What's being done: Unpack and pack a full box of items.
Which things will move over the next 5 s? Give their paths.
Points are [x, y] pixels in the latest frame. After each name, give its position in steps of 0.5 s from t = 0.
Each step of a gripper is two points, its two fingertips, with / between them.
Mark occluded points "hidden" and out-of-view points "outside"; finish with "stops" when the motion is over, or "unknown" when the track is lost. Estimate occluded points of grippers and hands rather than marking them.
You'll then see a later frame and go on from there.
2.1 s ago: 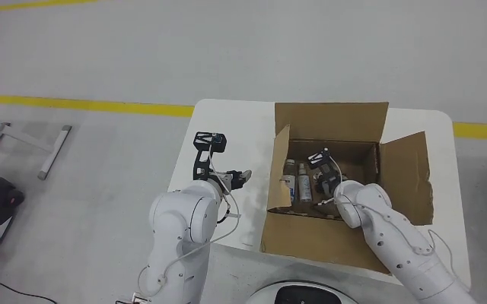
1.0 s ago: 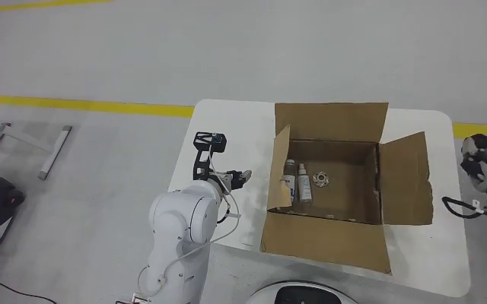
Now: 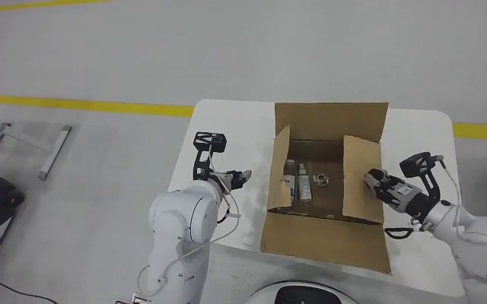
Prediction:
robot's left gripper: [204, 168]/[253, 174] [204, 168]/[253, 174] [237, 154]/[278, 171] [292, 176]/[292, 176] [308, 191]/[309, 192] [301, 185]/[301, 186] [290, 177]/[306, 192] [258, 162]/[302, 190] [241, 166]/[287, 188] [234, 168]/[278, 195] [232, 170]/[276, 198]
robot's right gripper: [364, 176]/[365, 176] [352, 173]/[352, 173] [376, 164]/[376, 164] [378, 163]/[378, 163] [401, 157]/[401, 157] [401, 155]/[401, 155] [411, 140]/[412, 140] [405, 115]/[405, 115] [378, 110]/[379, 110] [370, 146]/[370, 145] [352, 166]/[352, 166]

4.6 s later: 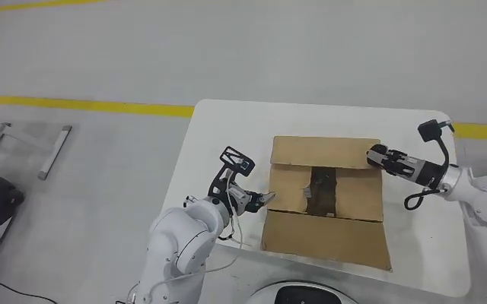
robot's left gripper: [233, 169]/[276, 198] [232, 170]/[276, 198] [233, 170]/[276, 198] [222, 171]/[263, 202] [223, 171]/[263, 204] [224, 193]/[248, 237] [250, 206]/[265, 254] [260, 187]/[282, 236] [252, 165]/[282, 205] [249, 156]/[281, 192] [239, 155]/[273, 188]
robot's right gripper: [366, 153]/[366, 153] [351, 166]/[351, 166] [349, 168]/[349, 168] [359, 160]/[359, 160] [361, 161]/[362, 161] [362, 165]/[363, 165] [361, 165]/[361, 165] [360, 163]/[360, 163] [381, 141]/[381, 140] [339, 155]/[339, 155] [332, 157]/[332, 157]

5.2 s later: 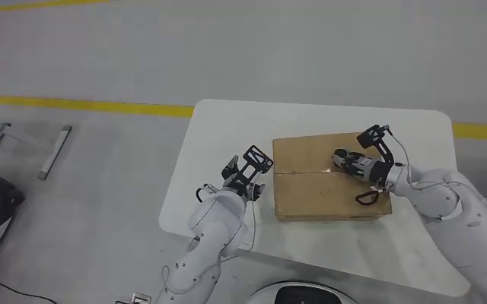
robot's left gripper: [229, 158]/[264, 189] [238, 166]/[270, 195] [233, 148]/[268, 175] [236, 144]/[270, 172] [248, 146]/[272, 170] [261, 157]/[261, 157] [254, 156]/[254, 156] [252, 143]/[264, 156] [245, 126]/[262, 142] [265, 116]/[283, 137] [290, 118]/[310, 148]
robot's right gripper: [331, 157]/[332, 157] [331, 158]/[331, 157] [330, 157]/[330, 157] [328, 157]/[328, 157] [327, 158]/[327, 158] [325, 160]/[326, 160] [326, 161]/[326, 161] [323, 161]/[323, 161] [321, 161]/[321, 161] [324, 157]/[325, 157] [361, 144]/[362, 144]

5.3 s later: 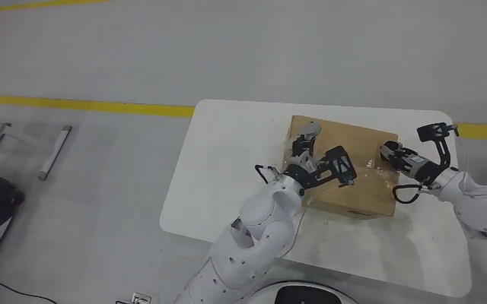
brown cardboard box: [342, 167] [330, 169] stops
robot's left gripper: [309, 120]/[329, 160] [299, 113]/[323, 150] [266, 118]/[303, 157] [236, 140]/[276, 173] [232, 143]/[272, 176] [231, 147]/[271, 180] [232, 149]/[272, 183] [237, 150]/[275, 185] [240, 151]/[278, 187] stops
robot's right gripper: [380, 148]/[380, 148] [366, 148]/[366, 148] [362, 149]/[382, 138] [319, 164]/[346, 140] [303, 165]/[332, 138] [314, 146]/[314, 145] [339, 140]/[339, 140] [360, 145]/[360, 144] [363, 150]/[364, 150] [365, 139]/[365, 139] [371, 149]/[371, 148]

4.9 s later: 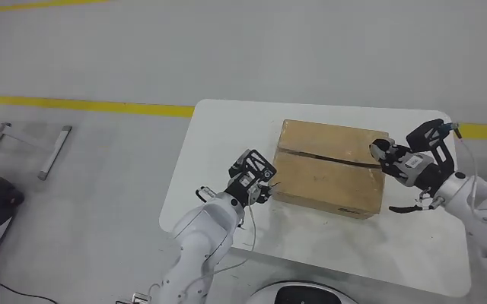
robot's left gripper: [243, 151]/[280, 187] [259, 152]/[279, 174] [271, 162]/[271, 162] [293, 146]/[294, 147] [302, 140]/[302, 140] [305, 141]/[305, 142] [302, 146]/[302, 147] [300, 149]/[300, 149] [303, 149]/[303, 149] [306, 154]/[306, 154] [294, 139]/[312, 163]
robot's right gripper: [369, 146]/[369, 146] [371, 156]/[372, 155] [370, 154]/[371, 154] [369, 160]/[369, 160] [373, 160]/[373, 160] [373, 164]/[373, 163] [374, 165]/[374, 165] [375, 163]/[375, 163] [376, 162]/[376, 162] [398, 149]/[399, 149] [399, 142]/[399, 142]

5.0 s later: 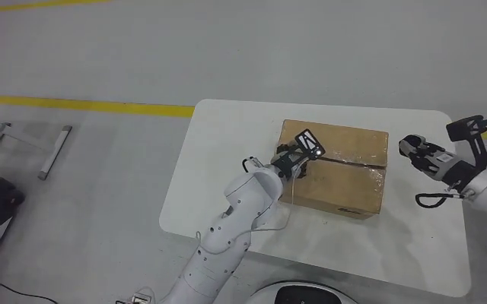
robot's left gripper: [294, 139]/[312, 163] [239, 137]/[280, 167] [224, 151]/[265, 178] [230, 151]/[269, 180] [233, 151]/[272, 180] [208, 153]/[250, 176] [192, 159]/[237, 178] [196, 157]/[240, 177] stops
robot's right gripper: [399, 142]/[399, 142] [356, 146]/[356, 146] [317, 151]/[317, 151] [339, 156]/[339, 156] [377, 157]/[377, 156] [337, 152]/[337, 152] [276, 148]/[276, 148] [274, 145]/[275, 145] [270, 146]/[270, 146] [304, 136]/[304, 136] [359, 161]/[359, 161]

